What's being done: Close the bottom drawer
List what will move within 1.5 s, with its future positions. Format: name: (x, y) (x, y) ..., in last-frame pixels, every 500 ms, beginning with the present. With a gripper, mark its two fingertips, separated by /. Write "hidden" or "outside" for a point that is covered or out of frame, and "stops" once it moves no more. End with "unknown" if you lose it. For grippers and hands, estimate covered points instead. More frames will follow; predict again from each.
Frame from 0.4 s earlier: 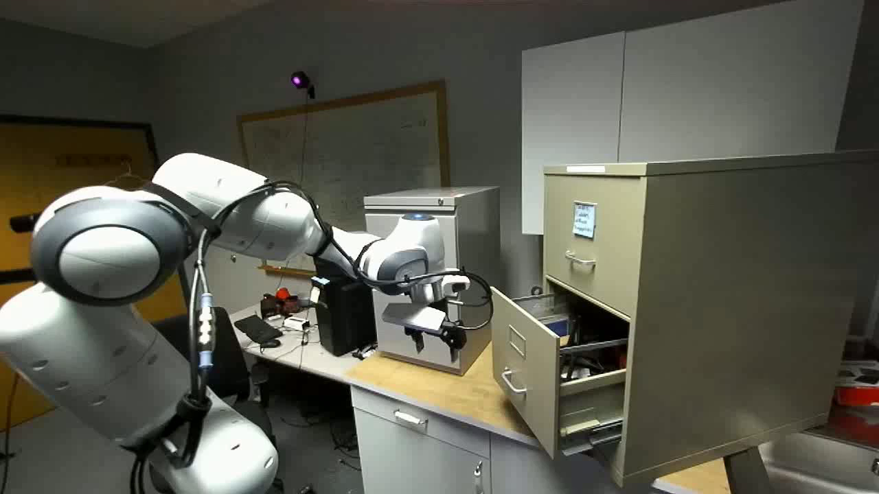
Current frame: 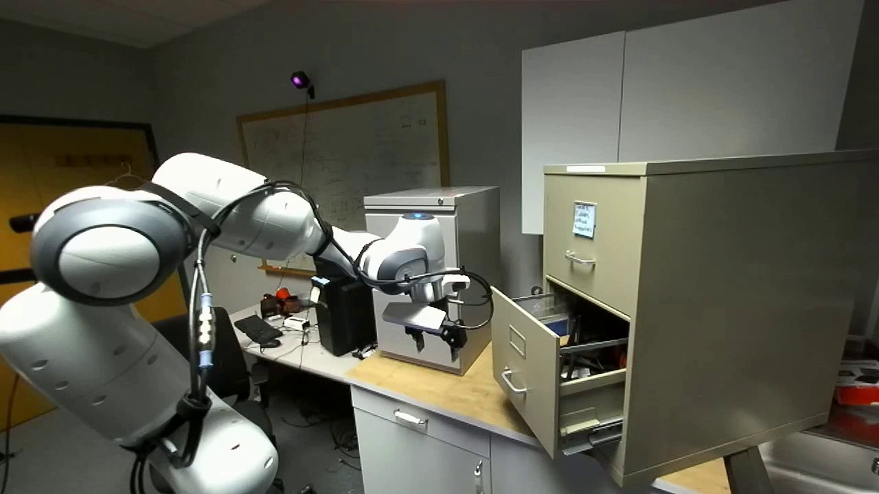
gripper: (455, 358)/(423, 350) (457, 359)/(425, 351) (494, 367)/(465, 370) (523, 344)/(512, 349)

